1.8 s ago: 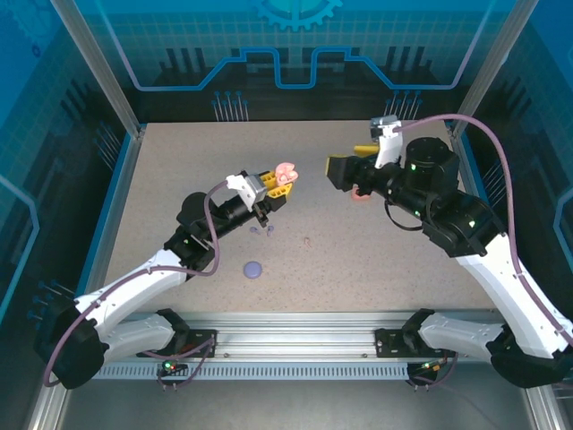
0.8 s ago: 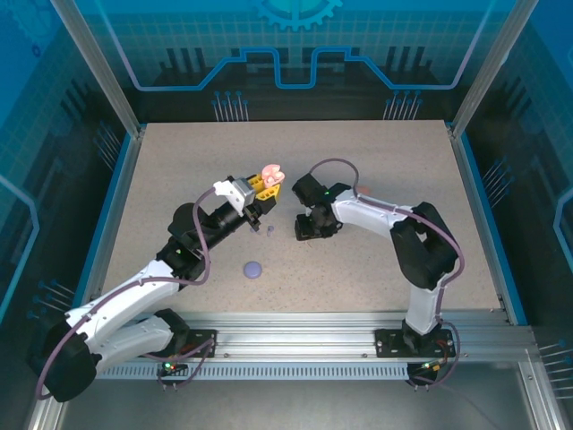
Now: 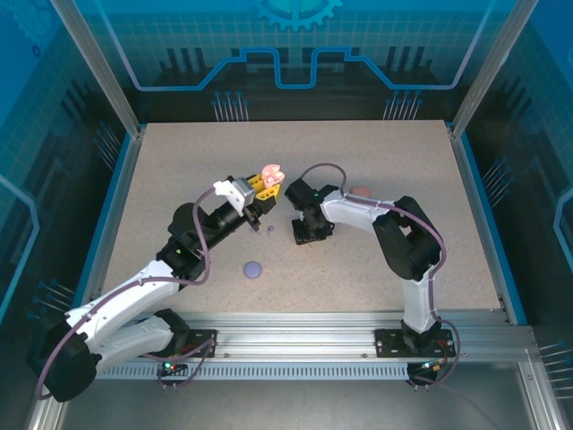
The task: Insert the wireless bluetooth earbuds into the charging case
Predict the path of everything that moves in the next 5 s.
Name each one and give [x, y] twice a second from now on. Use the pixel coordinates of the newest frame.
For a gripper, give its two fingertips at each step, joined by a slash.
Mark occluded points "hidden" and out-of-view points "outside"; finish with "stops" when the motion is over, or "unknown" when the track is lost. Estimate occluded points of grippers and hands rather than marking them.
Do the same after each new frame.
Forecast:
pink earbud: [307, 241] hidden hidden hidden hidden hidden [281, 181] [279, 181] stops
robot's right gripper: [302, 240]/[311, 239] [305, 240]/[311, 239] [306, 236]/[309, 236] [313, 191]/[317, 191] [316, 155]/[319, 155] [294, 158]/[296, 158] [285, 165]/[288, 165] [284, 167]/[286, 166] [284, 169]/[286, 168] [285, 171]/[286, 170] [284, 174]/[287, 173]

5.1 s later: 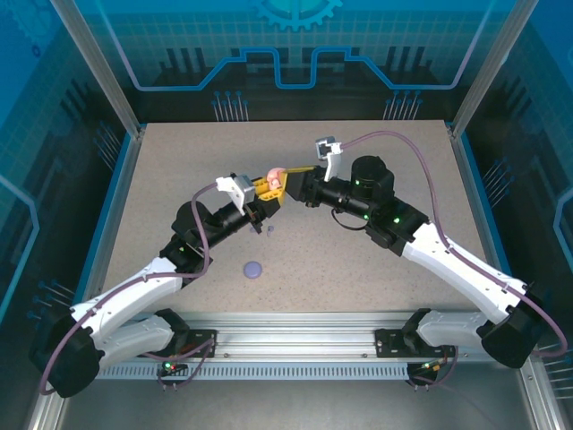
round pink charging case: [277, 178] [278, 179] [280, 182] [289, 188] [291, 189] [294, 190] [307, 192] hidden hidden hidden [335, 197]
pink earbud: [277, 184] [278, 184] [279, 186] [287, 193] [288, 193] hidden hidden hidden hidden hidden hidden
robot's left gripper: [279, 182]/[283, 187] [278, 182]/[283, 187] [281, 185]/[285, 191] [289, 192]/[293, 198] [290, 191]/[294, 197] [293, 191]/[296, 197] [305, 193]/[309, 196] [327, 191]/[331, 190] [336, 199]/[340, 198] [334, 201]/[342, 198] [325, 198]/[339, 193]
robot's right gripper: [282, 175]/[289, 173] [289, 176]/[308, 168] [303, 143]/[310, 143] [286, 154]/[286, 154] [280, 169]/[281, 169] [298, 174]/[303, 174] [345, 200]/[373, 207] [364, 222]/[394, 233] [372, 220]/[401, 233] stops

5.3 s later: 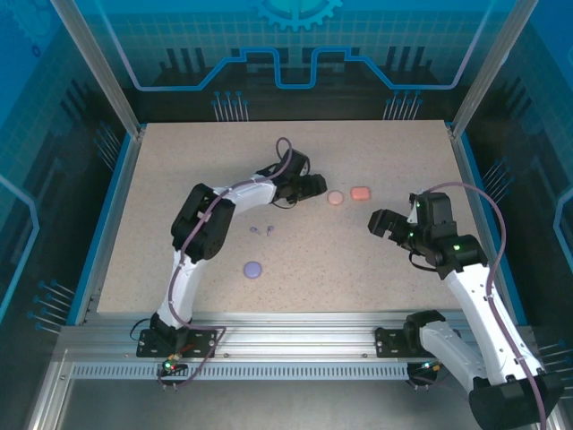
round purple charging case: [252, 270] [252, 270] [252, 270] [252, 270] [252, 270] [252, 270] [252, 270] [252, 270] [252, 270] [251, 270] [264, 266]
robot's left gripper: [304, 195]/[322, 189] [279, 167]/[308, 166] [253, 173]/[284, 177] [232, 179]/[264, 181] [204, 185]/[236, 181] [178, 192]/[208, 180] [168, 203]/[195, 185] [170, 207]/[196, 188] stops
robot's right gripper: [375, 221]/[404, 233] [373, 227]/[402, 239] [358, 234]/[387, 244] [328, 230]/[360, 234] [284, 228]/[317, 223] [248, 244]/[279, 237] [244, 263]/[274, 258] [241, 266]/[267, 267] [242, 267]/[267, 269] [244, 268]/[265, 270] [248, 268]/[262, 269]

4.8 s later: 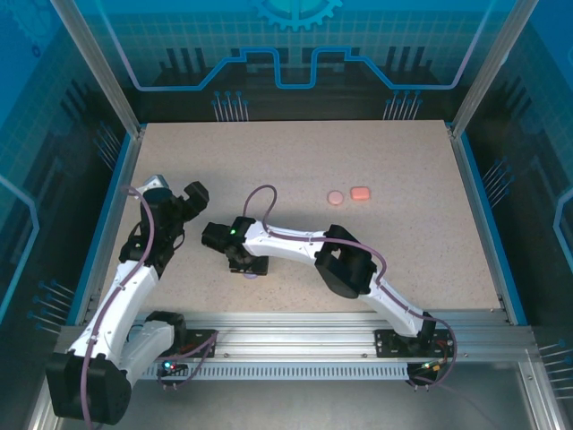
round purple charging case: [251, 270] [285, 260] [313, 227] [312, 227] [311, 220] [311, 217] [311, 214] [308, 212] [306, 213] [302, 212] [292, 209]
robot's left gripper: [172, 206]/[197, 188] [191, 211]/[213, 194] [227, 219]/[248, 208] [247, 233]/[267, 224] [266, 228]/[285, 222] [279, 225]/[296, 218] [291, 220]/[302, 215] [297, 218]/[305, 215] stops
robot's right gripper: [245, 268]/[260, 270] [279, 257]/[293, 259] [308, 223]/[322, 227] [307, 223]/[320, 229] [306, 214]/[317, 222] [308, 209]/[317, 220] [308, 209]/[317, 219] [301, 208]/[311, 218] [299, 208]/[309, 218] [299, 207]/[309, 217] [296, 195]/[315, 214]

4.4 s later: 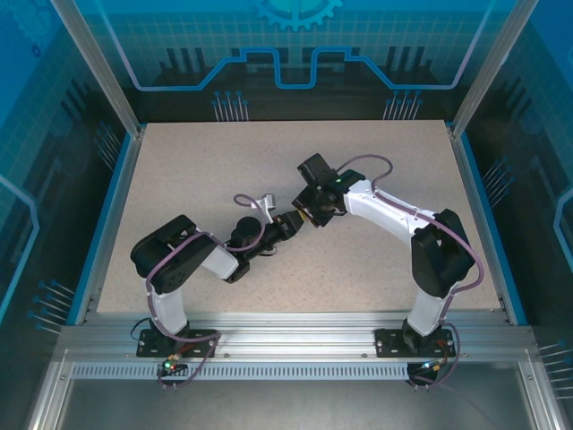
round purple charging case: [304, 213] [294, 209] [284, 206] [280, 204] [287, 207] [289, 207] [290, 206] [290, 205] [292, 202] stops
robot's left gripper: [301, 215]/[304, 213] [301, 215]/[303, 214] [285, 207]/[288, 205] [280, 208]/[282, 207] [286, 207]/[288, 208] [289, 207]/[291, 207] [288, 205]/[290, 206] [289, 205]/[290, 205] [290, 202]/[292, 203] [292, 200]/[293, 200] [290, 196]/[293, 197]
robot's right gripper: [299, 208]/[309, 218] [294, 200]/[312, 218] [314, 185]/[338, 199] [306, 201]/[326, 202] [298, 204]/[313, 200] [297, 206]/[311, 203] [304, 201]/[318, 200] [310, 186]/[327, 197] [289, 184]/[304, 202] [284, 189]/[294, 202] [287, 187]/[295, 199]

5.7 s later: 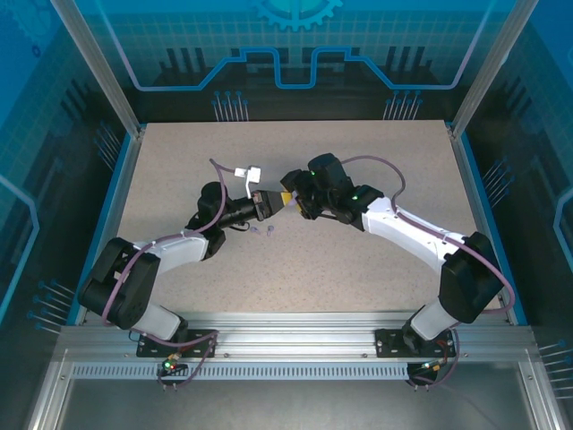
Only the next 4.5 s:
round purple charging case: [289, 197] [292, 196] [295, 195] [295, 196] [295, 196] [295, 196] [295, 195] [295, 194] [296, 191] [303, 187]
robot's left gripper: [287, 195]/[289, 195] [288, 195]/[290, 195] [292, 195]/[294, 195] [292, 196]/[294, 197] [292, 196]/[294, 196] [292, 195]/[294, 196] [292, 195]/[294, 195] [292, 194]/[294, 195] [290, 193]/[295, 195] [278, 178]/[292, 183]
robot's right gripper: [284, 184]/[295, 201] [316, 172]/[334, 187] [302, 191]/[319, 190] [302, 194]/[316, 193] [313, 199]/[327, 200] [306, 205]/[316, 204] [302, 199]/[309, 199] [299, 197]/[304, 197] [300, 195]/[300, 195] [312, 189]/[312, 189]

